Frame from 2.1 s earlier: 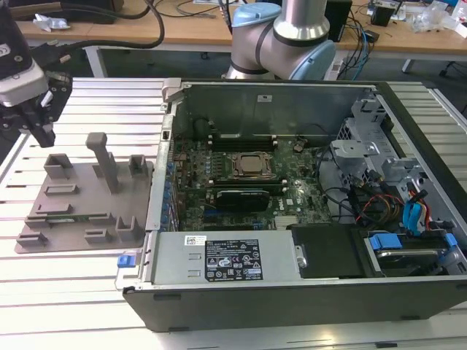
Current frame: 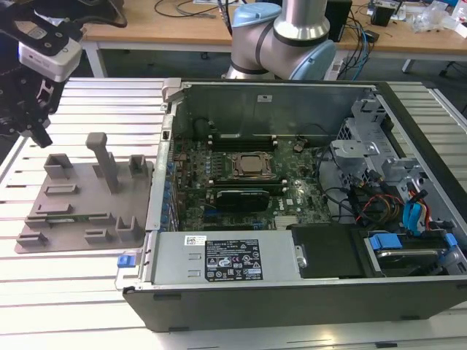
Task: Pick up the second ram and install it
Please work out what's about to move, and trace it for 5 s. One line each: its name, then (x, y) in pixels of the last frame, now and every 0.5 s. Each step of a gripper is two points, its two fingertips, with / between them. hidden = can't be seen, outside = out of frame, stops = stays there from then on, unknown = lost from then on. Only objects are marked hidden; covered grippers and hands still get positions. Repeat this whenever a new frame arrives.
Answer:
black two-finger gripper: (45, 146)/(47, 143) (45, 146)/(47, 143) (44, 146)/(46, 143) (43, 146)/(45, 143) (42, 146)/(44, 143) (41, 147)/(43, 143) (40, 147)/(42, 144) (38, 148)/(41, 144) (38, 148)/(40, 145) (38, 150)/(40, 146) (40, 154)/(42, 151)

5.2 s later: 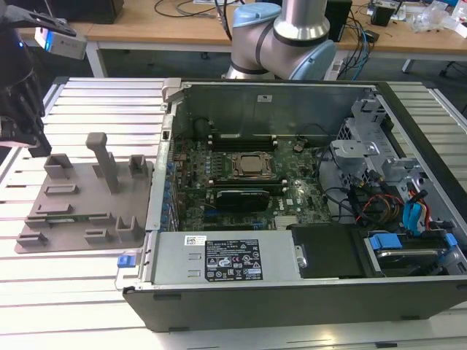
black two-finger gripper: (41, 156)/(43, 152) (44, 161)/(46, 158) (48, 166)/(50, 163) (51, 171)/(53, 168) (55, 177)/(56, 173) (57, 182)/(58, 178) (58, 187)/(59, 183) (59, 192)/(61, 188) (60, 197)/(62, 193) (61, 202)/(63, 197) (60, 207)/(66, 194)

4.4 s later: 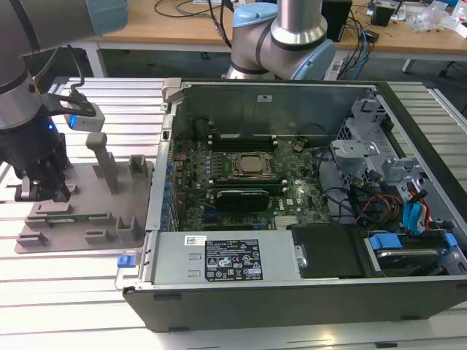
black two-finger gripper: (61, 201)/(63, 198) (60, 206)/(65, 194) (61, 212)/(67, 196) (62, 217)/(68, 201) (63, 220)/(69, 205) (65, 224)/(70, 209) (66, 227)/(71, 213) (66, 226)/(70, 214) (67, 225)/(70, 216) stops

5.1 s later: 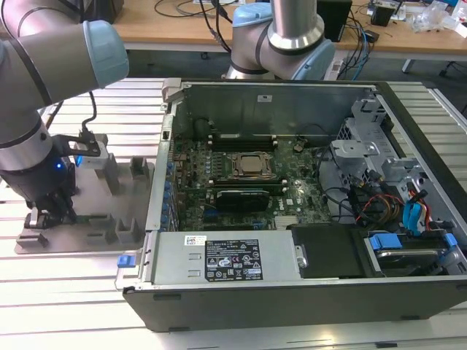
green RAM stick: (68, 220) (64, 214) (60, 207) (55, 201) (53, 197) (50, 193) (48, 190) (45, 186) (37, 176) (28, 162) (18, 147)
black two-finger gripper: (69, 222)/(69, 219) (64, 215)/(65, 212) (60, 209)/(61, 206) (55, 203)/(57, 200) (53, 199)/(54, 196) (50, 196)/(51, 193) (47, 193)/(49, 190) (45, 189)/(46, 186) (37, 179)/(39, 176) (28, 166)/(29, 163) (17, 152)/(18, 149)

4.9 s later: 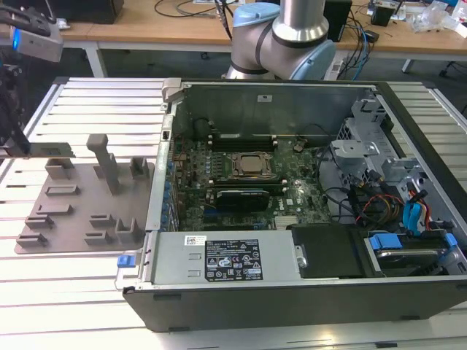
green RAM stick: (20, 150) (9, 136) (9, 127) (25, 127) (40, 127) (63, 127) (87, 127) (112, 126) (136, 126) (165, 126) (188, 126)
black two-finger gripper: (19, 155)/(20, 152) (8, 140)/(9, 137) (8, 131)/(9, 128) (24, 131)/(26, 128) (41, 131)/(42, 128) (63, 131)/(64, 128) (87, 131)/(88, 128) (111, 131)/(112, 128) (135, 131)/(136, 128) (163, 131)/(164, 128) (187, 130)/(188, 127)

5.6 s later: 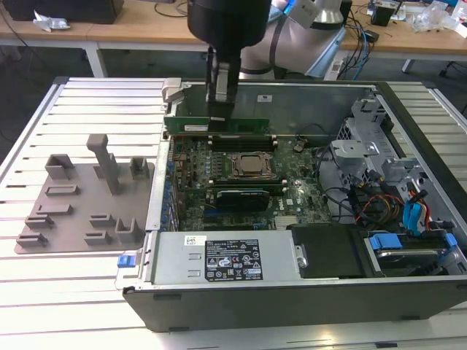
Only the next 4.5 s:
green RAM stick: (217, 125) (234, 125) (256, 125) (284, 125) (284, 124) (278, 123) (271, 123) stops
black two-finger gripper: (217, 130)/(217, 127) (235, 130)/(235, 127) (257, 130)/(257, 127) (285, 129)/(285, 126) (286, 128)/(285, 126) (279, 128)/(279, 125) (272, 127)/(272, 124) stops

